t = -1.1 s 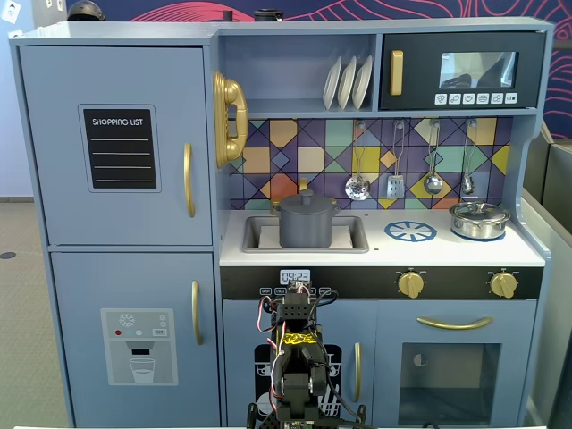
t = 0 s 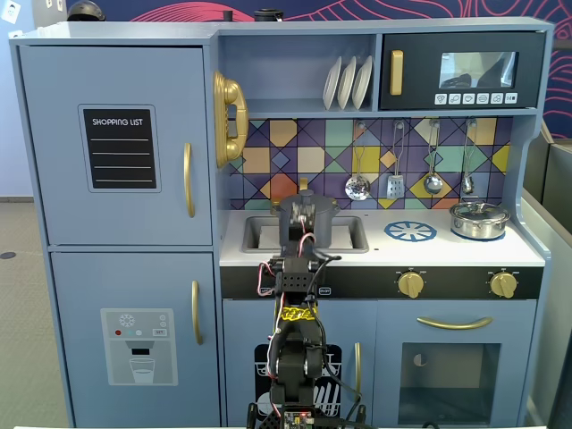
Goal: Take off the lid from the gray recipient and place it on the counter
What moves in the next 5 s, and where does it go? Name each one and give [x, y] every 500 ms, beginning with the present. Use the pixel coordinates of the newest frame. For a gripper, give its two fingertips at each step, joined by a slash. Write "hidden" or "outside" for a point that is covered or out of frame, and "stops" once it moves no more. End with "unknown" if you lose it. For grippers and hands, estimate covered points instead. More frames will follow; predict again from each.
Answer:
gray pot lid: [307, 202] [307, 202] [307, 202] [307, 202] [307, 202] [315, 197] [338, 194] [371, 219] [403, 244] stops
black robot gripper: [299, 229]/[307, 229] [299, 218]/[312, 218] [298, 207]/[316, 207] [299, 199]/[318, 198] [302, 195]/[315, 194] [310, 189]/[319, 190] [333, 186]/[343, 188] [366, 210]/[375, 213] [399, 233]/[408, 238] [400, 231]/[412, 236] [403, 223]/[421, 224]

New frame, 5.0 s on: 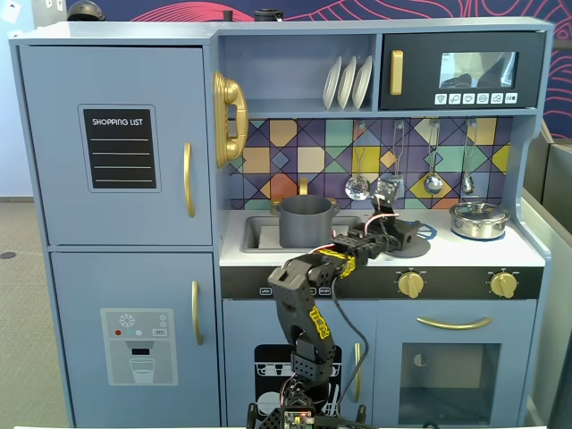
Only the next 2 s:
black robot gripper: [403, 223]/[421, 224] [327, 243]/[335, 246] [297, 298]/[304, 298] [297, 302]/[303, 302] [297, 302]/[303, 302]

